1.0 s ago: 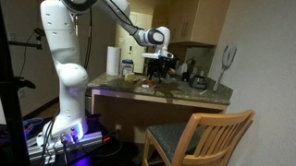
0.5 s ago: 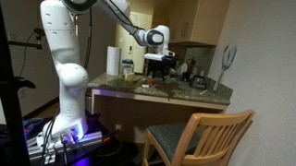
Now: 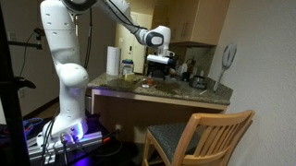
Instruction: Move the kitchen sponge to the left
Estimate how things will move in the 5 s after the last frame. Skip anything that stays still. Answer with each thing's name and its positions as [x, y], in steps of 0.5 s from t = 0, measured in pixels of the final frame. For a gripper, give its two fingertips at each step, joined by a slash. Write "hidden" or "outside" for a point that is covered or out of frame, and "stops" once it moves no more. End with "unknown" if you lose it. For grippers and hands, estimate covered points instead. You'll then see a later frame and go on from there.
gripper: [164, 80]/[153, 78] [165, 76]/[154, 73] [155, 54]/[143, 52] [150, 49]/[139, 47] [130, 56]/[120, 52] [120, 59]/[109, 56] [119, 58]/[108, 54] [123, 57]/[112, 54] [121, 58]/[111, 54] [126, 56]/[116, 54] [127, 56]/[116, 54]

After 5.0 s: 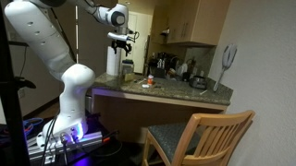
yellow kitchen sponge: [129, 77] [129, 77] [129, 77] [130, 77] [130, 77] [130, 77] [127, 75] [122, 72] [110, 73] [100, 76] [101, 77]
gripper: [127, 56]/[116, 54] [137, 63]/[128, 61] [131, 70]/[122, 66] [129, 74]/[121, 71] [129, 79]/[122, 76] [127, 78]/[124, 78] [123, 78]/[123, 77] [121, 72]/[120, 72] [109, 70]/[108, 69] [99, 74]/[98, 73] [101, 74]/[101, 74]

